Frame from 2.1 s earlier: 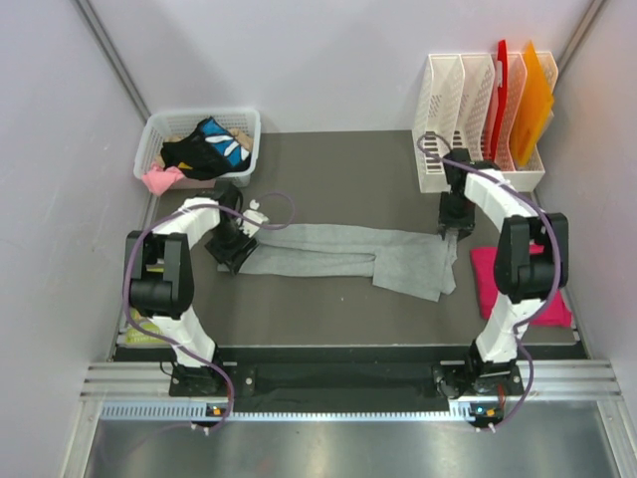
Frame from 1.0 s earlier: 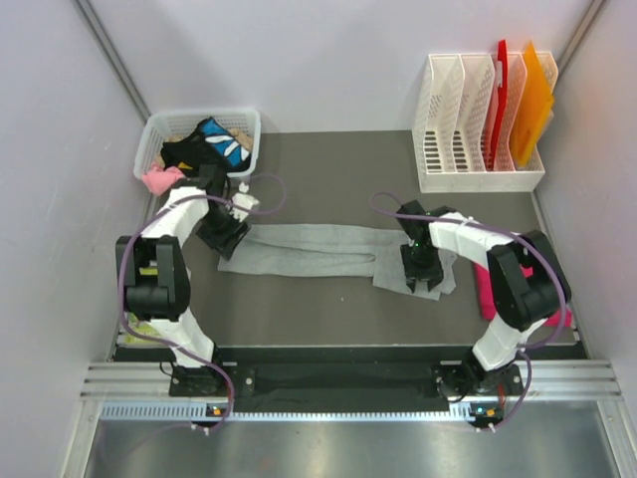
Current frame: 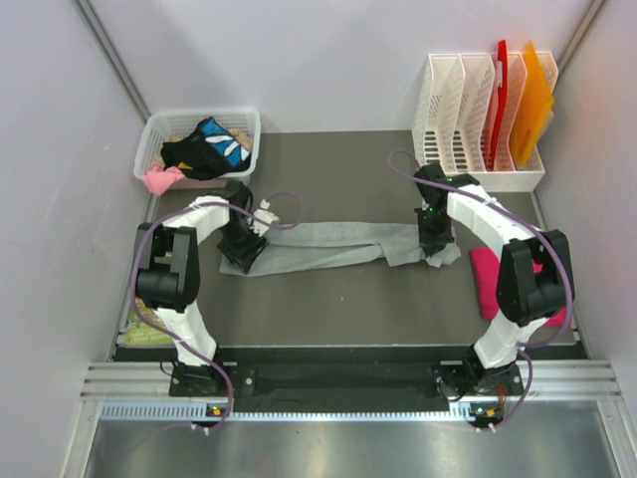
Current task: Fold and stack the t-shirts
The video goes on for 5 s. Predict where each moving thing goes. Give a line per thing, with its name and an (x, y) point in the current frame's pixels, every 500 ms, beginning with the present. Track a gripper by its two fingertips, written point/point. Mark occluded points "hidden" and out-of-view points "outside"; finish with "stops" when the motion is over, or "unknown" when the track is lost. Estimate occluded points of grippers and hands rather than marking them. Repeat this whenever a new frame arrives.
gray t-shirt: (335, 246) (335, 248) (341, 254) (349, 259) (350, 259) (349, 260) (347, 260) (347, 260) (346, 260) (332, 255) (310, 248)
robot's left gripper: (235, 262)/(247, 272) (232, 262)/(243, 273) (226, 262)/(238, 273) (225, 263)/(237, 273) (222, 265)/(233, 275) (222, 265)/(233, 276) (224, 267)/(235, 276) (226, 249)/(238, 259) (252, 252)/(262, 262) (227, 269)/(237, 279) (230, 284)/(240, 295)
robot's right gripper: (430, 255)/(430, 255) (429, 258)/(430, 258) (429, 274)/(431, 274) (432, 277)/(432, 277) (429, 225)/(429, 225) (434, 264)/(434, 264) (429, 271)/(441, 272) (415, 250)/(425, 251) (415, 280)/(424, 280) (404, 262)/(413, 263) (373, 222)/(381, 223)

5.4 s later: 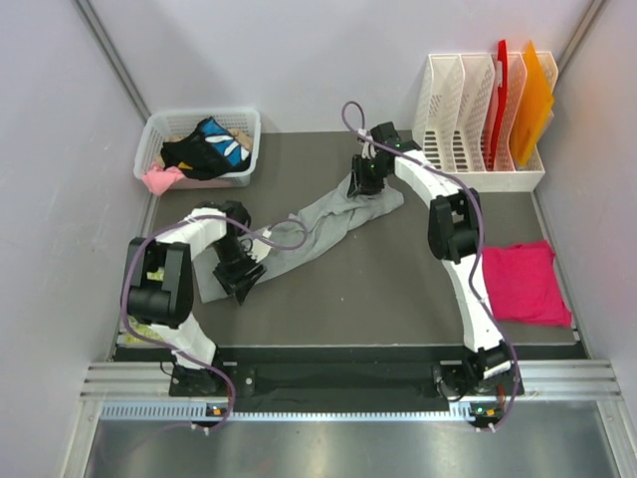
gray t-shirt: (294, 242) (294, 240) (294, 241) (294, 241) (309, 227) (321, 218) (329, 213) stops
robot's left gripper: (232, 295)/(242, 305) (249, 264)/(259, 273) (232, 274)/(243, 282) (217, 282)/(229, 290) (211, 279)/(223, 286) (247, 271)/(257, 279) (187, 235)/(200, 236) (178, 239)/(193, 237) (180, 251)/(197, 250) (169, 254)/(184, 250) (169, 256)/(183, 252)
robot's right gripper: (348, 197)/(355, 197) (371, 159)/(382, 160) (342, 197)/(354, 196) (340, 231)/(350, 230) (358, 207)/(367, 208) (382, 191)/(390, 191) (350, 201)/(367, 196) (307, 289)/(331, 262) (251, 288)/(275, 263) (261, 314)/(283, 291) (259, 295)/(281, 275)

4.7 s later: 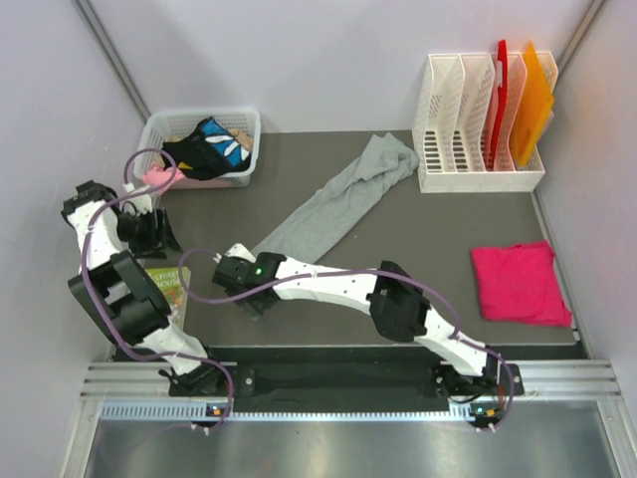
gray t-shirt: (331, 212) (331, 212) (331, 212) (332, 214) (333, 217) (335, 220) (338, 227) (338, 228) (338, 228) (338, 228) (332, 238)
robot's left gripper: (168, 256)/(183, 251) (170, 259)/(185, 256) (171, 263)/(186, 261) (171, 264)/(185, 262) (170, 265)/(184, 263) (169, 265)/(184, 264) (169, 266)/(184, 265) stops
robot's right gripper: (262, 307)/(284, 286) (253, 290)/(275, 271) (258, 283)/(279, 266) (255, 290)/(272, 276) (263, 295)/(278, 283) (278, 315)/(293, 301) (271, 317)/(286, 300) (277, 319)/(290, 304) (282, 303)/(293, 291) (279, 304)/(286, 296) (277, 311)/(277, 311)

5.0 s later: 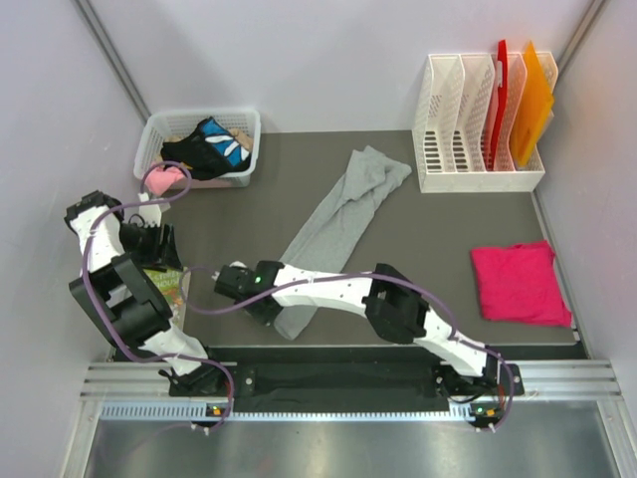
gray t-shirt: (331, 239) (316, 267) (321, 253) (324, 248) (326, 244) stops
robot's left gripper: (168, 270)/(183, 269) (169, 270)/(184, 269) (170, 271)/(184, 270) (171, 272)/(185, 271) (173, 276)/(188, 275) stops
robot's right gripper: (271, 318)/(272, 318) (269, 349)/(270, 349) (287, 280)/(288, 280) (318, 255)/(318, 255) (323, 246)/(323, 246) (312, 244)/(324, 235) (318, 235)/(334, 221) (288, 308)/(300, 286) (292, 311)/(302, 293) (298, 297)/(308, 282) (292, 305)/(302, 290)

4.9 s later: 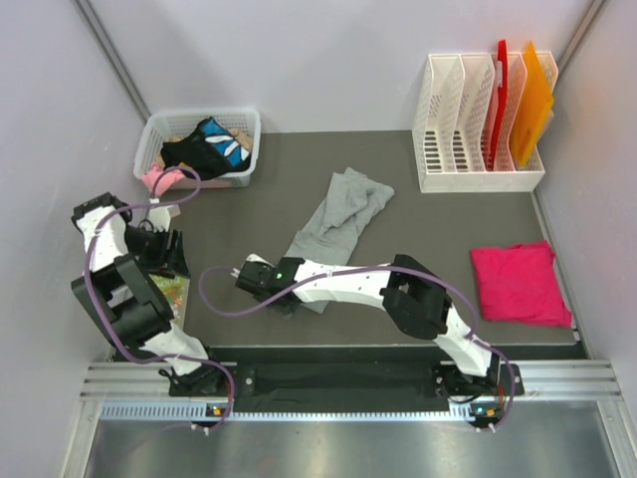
gray t-shirt: (326, 243) (326, 243) (326, 244) (324, 253) (312, 271) (299, 284) (307, 273) (312, 265) (316, 256) (322, 249) (322, 248)
robot's right gripper: (292, 305)/(302, 289) (293, 300)/(302, 286) (296, 295)/(296, 295) (292, 309)/(292, 309) (272, 326)/(272, 326) (266, 326)/(266, 326) (290, 279)/(290, 279) (312, 243)/(312, 243) (330, 230)/(330, 230) (338, 225)/(344, 223) (332, 201)/(363, 198)

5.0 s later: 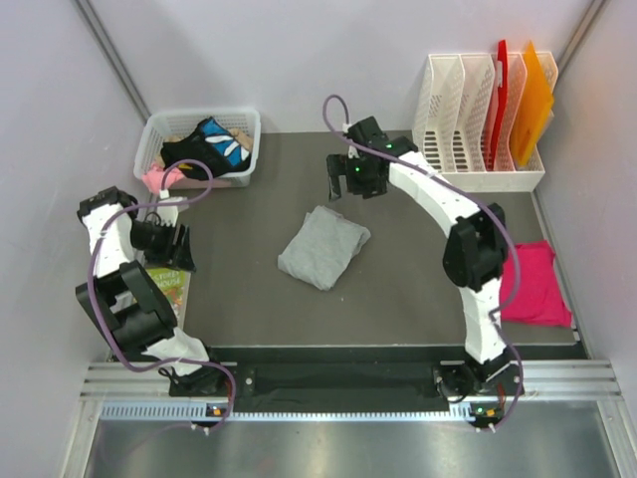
robot's left gripper: (182, 268)/(196, 270) (182, 266)/(195, 268) (178, 267)/(193, 270) (180, 266)/(194, 269) (179, 266)/(194, 269) (177, 267)/(192, 270) (175, 267)/(191, 270) (174, 266)/(190, 270) (173, 264)/(190, 268) (193, 255)/(209, 260) (234, 248)/(248, 256)
robot's right gripper: (330, 201)/(361, 198) (308, 256)/(332, 266) (301, 256)/(327, 263) (262, 270)/(288, 274) (264, 273)/(290, 279) (253, 253)/(276, 263) (255, 257)/(276, 269) (295, 211)/(312, 225) (304, 237)/(323, 248) (329, 221)/(351, 231) (336, 226)/(357, 236)

